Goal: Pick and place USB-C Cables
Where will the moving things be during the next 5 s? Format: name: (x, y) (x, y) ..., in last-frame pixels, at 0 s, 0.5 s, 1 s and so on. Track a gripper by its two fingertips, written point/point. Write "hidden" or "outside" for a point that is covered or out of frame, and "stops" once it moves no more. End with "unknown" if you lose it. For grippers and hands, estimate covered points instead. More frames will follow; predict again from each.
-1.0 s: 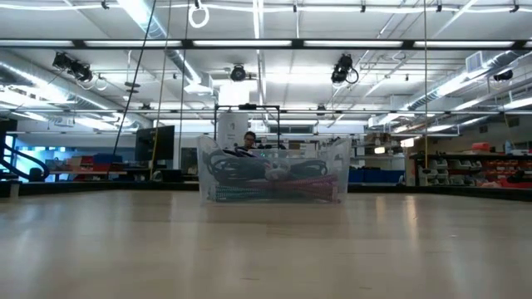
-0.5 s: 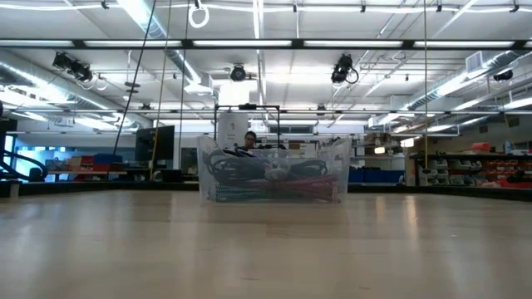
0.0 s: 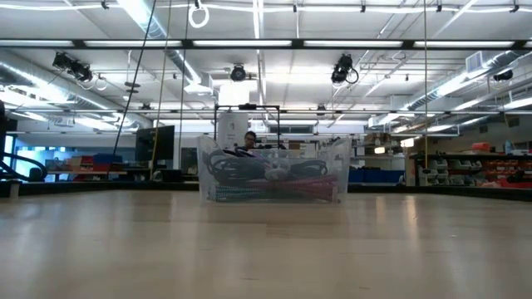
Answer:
robot's left gripper: outside outside (136, 7)/(135, 7) (136, 34)/(136, 33) (136, 47)/(135, 47) (126, 48)/(125, 47) (127, 54)/(126, 53) (127, 63)/(126, 62) stops
robot's right gripper: outside outside (382, 23)/(382, 23) (381, 33)/(381, 33) (395, 64)/(395, 64) (408, 70)/(408, 70) (410, 73)/(410, 73) (412, 88)/(412, 88) (413, 72)/(413, 72) stops

